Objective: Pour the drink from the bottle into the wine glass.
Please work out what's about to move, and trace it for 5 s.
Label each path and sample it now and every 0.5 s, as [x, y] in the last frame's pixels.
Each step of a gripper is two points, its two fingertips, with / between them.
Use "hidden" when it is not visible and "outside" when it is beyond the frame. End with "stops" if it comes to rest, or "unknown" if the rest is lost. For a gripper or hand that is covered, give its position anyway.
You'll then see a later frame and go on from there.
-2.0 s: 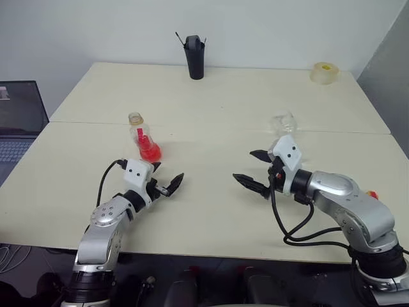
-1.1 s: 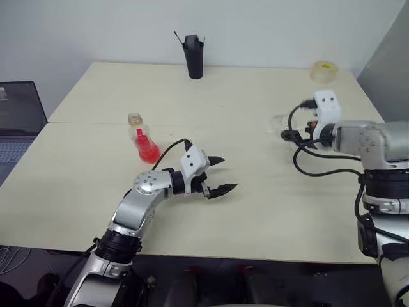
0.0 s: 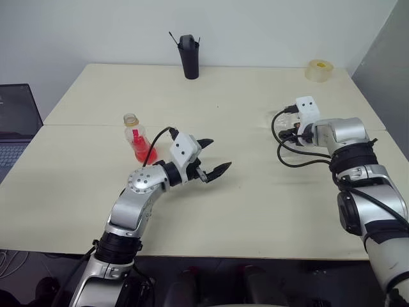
clear wine glass: [283, 132] [283, 128] [283, 117] [277, 108] [249, 104] [241, 122] [254, 132] [270, 138] [283, 143] [273, 139] [248, 136]
left gripper: [214, 141]/[232, 162] [214, 139]/[233, 160] [212, 135]/[232, 156] [208, 129]/[230, 147] [208, 129]/[229, 147] [208, 130]/[229, 148] [211, 130]/[231, 149] [213, 131]/[232, 150] [214, 131]/[233, 150] [214, 132]/[233, 152] [209, 142]/[226, 161]
right gripper: [279, 134]/[287, 130] [282, 133]/[287, 130] [285, 131]/[290, 128] [277, 126]/[283, 124] [248, 123]/[253, 121] [242, 138]/[247, 136] [254, 148]/[260, 146] [266, 152]/[273, 151] [275, 155]/[282, 155] [267, 152]/[274, 152] [244, 149]/[251, 148]

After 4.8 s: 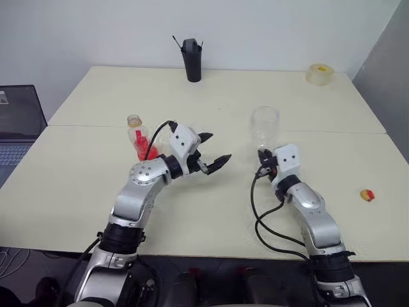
clear wine glass: [264, 136] [229, 136] [230, 137] [231, 138] [232, 138] [237, 139] [241, 139] stops
plastic bottle of red drink: [142, 141] [142, 141] [142, 141] [142, 141] [143, 140] [147, 139] [149, 138] [150, 138] [150, 138] [150, 138] [156, 139]
left gripper: [213, 134]/[232, 154] [203, 152]/[220, 169] [198, 155]/[216, 172] [193, 159]/[212, 175] [183, 162]/[203, 175] [140, 161]/[169, 166] [127, 153]/[158, 155] [134, 146]/[164, 146] [137, 142]/[166, 142] [138, 138]/[168, 137] [146, 133]/[167, 132]
right gripper: [258, 150]/[265, 149] [227, 148]/[234, 147] [231, 159]/[242, 152] [236, 169]/[251, 157] [252, 174]/[271, 156] [273, 155]/[289, 127] [263, 151]/[276, 119] [258, 153]/[270, 120] [257, 151]/[270, 119] [255, 151]/[269, 119] [254, 142]/[271, 113]

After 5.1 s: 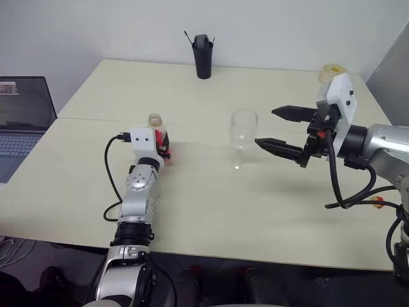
plastic bottle of red drink: [158, 139] [157, 139] [177, 109] [195, 84] [202, 81] [208, 79] [211, 75] [211, 75] [210, 75] [209, 78] [208, 80]
left gripper: [148, 132]/[166, 131] [146, 132]/[165, 132] [169, 102]/[187, 109] [190, 77]/[206, 91] [200, 80]/[213, 80] [210, 83]/[220, 69] [214, 83]/[223, 60] [213, 83]/[221, 60] [212, 82]/[219, 60] [211, 86]/[217, 64] [211, 87]/[217, 65]
right gripper: [254, 140]/[271, 112] [251, 140]/[268, 112] [268, 137]/[289, 110] [281, 138]/[307, 112] [272, 141]/[299, 116] [263, 145]/[290, 120] [257, 147]/[285, 123] [256, 148]/[284, 124] [255, 149]/[282, 125] [253, 149]/[280, 126] [252, 149]/[279, 125]

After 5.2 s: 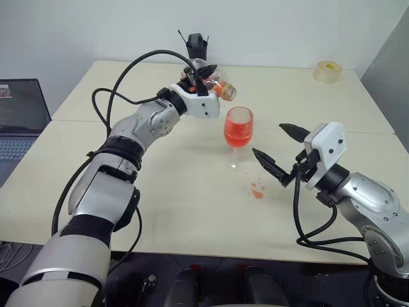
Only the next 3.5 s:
plastic bottle of red drink: [208, 80] [187, 103] [165, 130] [163, 134] stops
left gripper: [212, 87]/[217, 65] [185, 104]/[197, 92] [156, 123]/[175, 123] [151, 129]/[173, 130] [147, 135]/[178, 138] [148, 144]/[176, 149] [160, 157]/[180, 169] [181, 131]/[196, 155]
right gripper: [252, 148]/[279, 125] [247, 145]/[272, 119] [240, 142]/[264, 114] [235, 146]/[258, 118] [234, 149]/[256, 121] [236, 151]/[257, 124] [242, 152]/[262, 126] [277, 153]/[296, 129]

